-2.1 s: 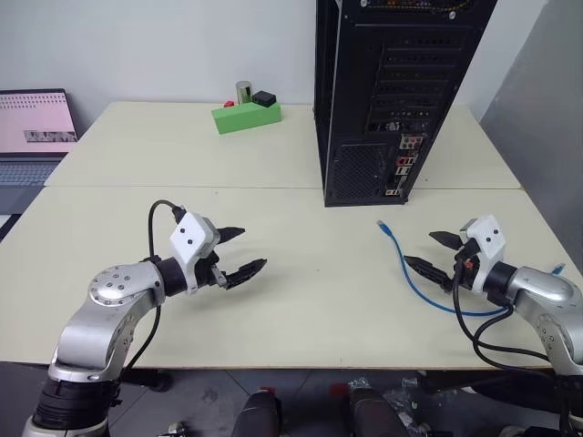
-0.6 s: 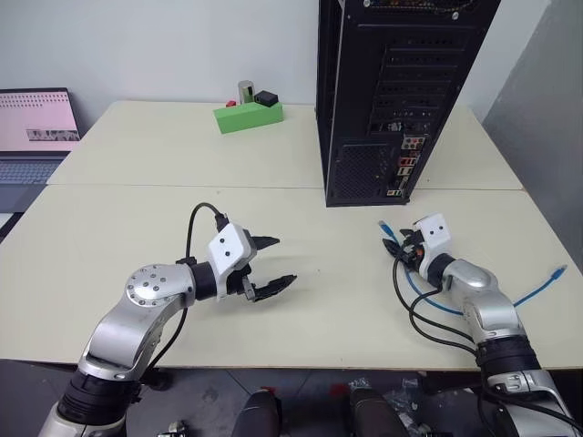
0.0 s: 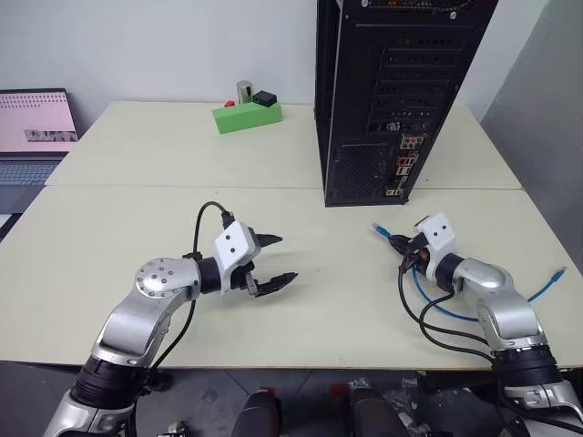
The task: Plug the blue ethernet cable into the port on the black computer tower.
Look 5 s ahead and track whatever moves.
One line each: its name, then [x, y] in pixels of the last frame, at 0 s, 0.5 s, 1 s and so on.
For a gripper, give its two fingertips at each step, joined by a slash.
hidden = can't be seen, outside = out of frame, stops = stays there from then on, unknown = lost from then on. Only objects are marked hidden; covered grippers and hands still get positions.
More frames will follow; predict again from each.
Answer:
blue ethernet cable: [455, 313] [425, 316] [420, 319] [418, 321] [415, 322] [415, 320] stops
left gripper: [283, 239]/[299, 273] [305, 242]/[312, 277] [317, 254]/[318, 278] [320, 263]/[320, 271] [322, 252]/[320, 262] [323, 245]/[320, 255] [325, 242]/[321, 252] [326, 240]/[322, 250] [325, 237]/[322, 248] [325, 236]/[322, 247] [320, 234]/[319, 252]
right gripper: [390, 235]/[387, 239] [343, 254]/[341, 259] [333, 264]/[333, 270] [333, 259]/[332, 272] [341, 247]/[335, 274] [341, 243]/[334, 268] [333, 243]/[329, 259] [326, 243]/[325, 249] [327, 241]/[323, 250] [329, 242]/[324, 251] [332, 242]/[327, 248]

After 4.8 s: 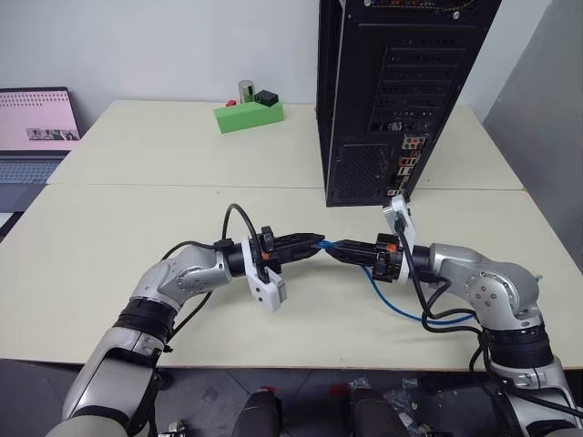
blue ethernet cable: [414, 316] [418, 317] [449, 308] [461, 294] [456, 285] [452, 280] [448, 279] [447, 278] stops
left gripper: [325, 236]/[322, 247] [312, 231]/[314, 259] [326, 199]/[349, 228] [340, 172]/[369, 198] [342, 168]/[369, 192] [341, 168]/[368, 192] [336, 166]/[365, 190] stops
right gripper: [329, 243]/[324, 249] [336, 241]/[332, 246] [396, 201]/[390, 206] [419, 174]/[414, 180] [415, 166]/[410, 173] [411, 165]/[405, 171] [408, 163]/[402, 170] [407, 164]/[401, 171] [406, 163]/[400, 170] [404, 160]/[398, 168] [403, 157]/[395, 169]

